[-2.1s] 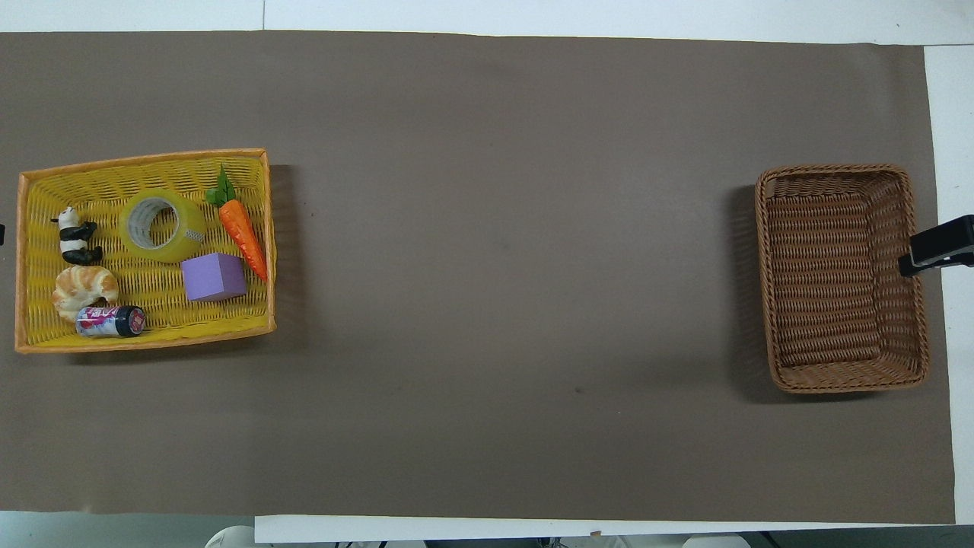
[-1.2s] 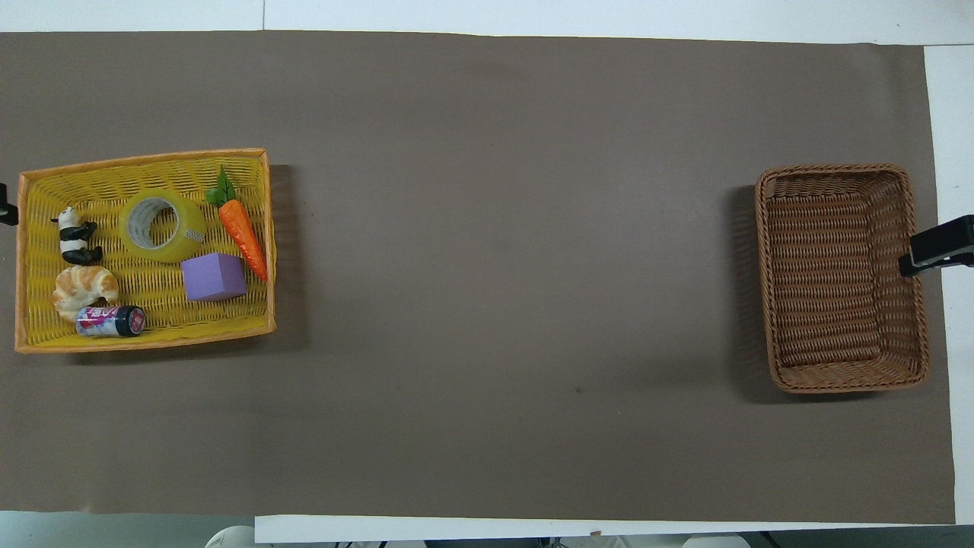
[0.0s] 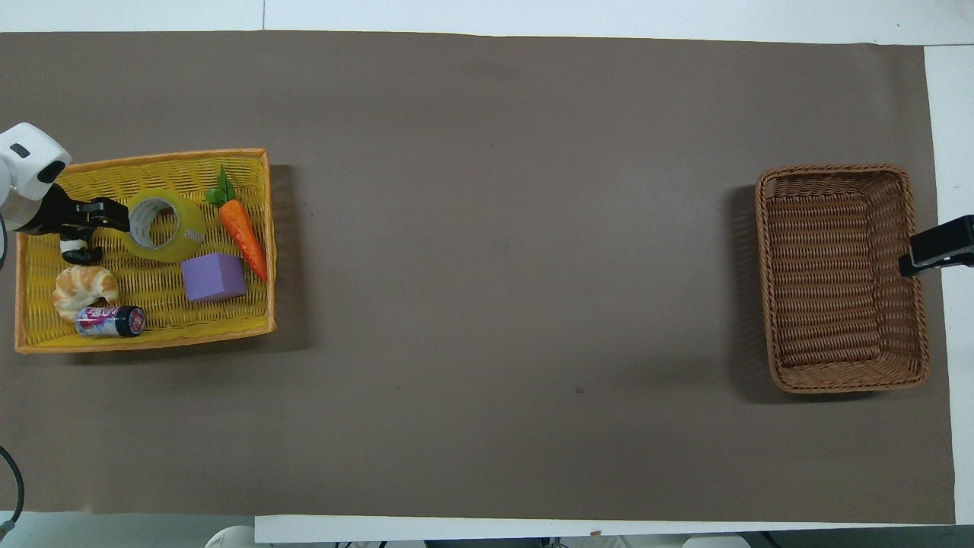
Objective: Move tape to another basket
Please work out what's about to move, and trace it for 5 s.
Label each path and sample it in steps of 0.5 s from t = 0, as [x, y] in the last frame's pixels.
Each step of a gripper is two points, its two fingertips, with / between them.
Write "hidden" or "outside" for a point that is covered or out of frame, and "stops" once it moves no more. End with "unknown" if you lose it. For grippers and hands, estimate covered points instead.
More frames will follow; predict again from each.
yellow tape roll: [163, 225] [163, 225] [160, 223] [189, 190] [276, 172] [370, 188] [381, 190] [377, 181] stops
robot's left gripper: [125, 222]/[76, 227] [156, 221]/[114, 226] [149, 227]/[136, 229] [139, 191]/[127, 195] [309, 188]/[296, 194] [358, 204]/[345, 210] [362, 205]/[349, 211] [362, 196]/[348, 202] stops
robot's right gripper: outside/[906, 267] outside/[906, 267] outside/[906, 267] outside/[906, 267] outside/[906, 267] outside/[901, 273] [758, 216]/[714, 211] [530, 184]/[501, 158] [454, 201]/[422, 173] [427, 206]/[394, 178] [419, 207]/[389, 187]

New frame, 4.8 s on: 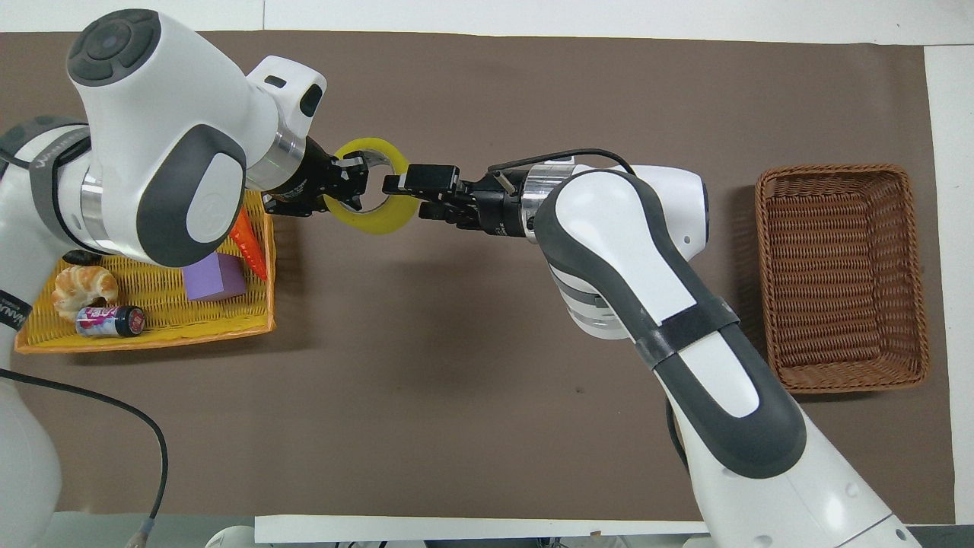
yellow tape roll: [371, 186] [370, 186] [370, 186] [370, 186] [441, 174] [676, 195] [838, 276] [836, 300] [842, 296] [843, 286] [843, 286]
robot's left gripper: [356, 199]/[342, 205] [356, 199]/[342, 205] [361, 194]/[328, 207] [160, 163]/[91, 191] [47, 178]/outside [5, 189]/outside outside outside [3, 213]/outside stops
robot's right gripper: [421, 209]/[388, 185] [410, 203]/[390, 189] [411, 203]/[391, 190] [412, 204]/[392, 190] [464, 191]/[445, 178] [702, 194]/[697, 185] [884, 280]/[885, 282] [862, 297]/[861, 299] [867, 291]/[861, 297] [923, 217]/[879, 243] [944, 239]/[873, 248]

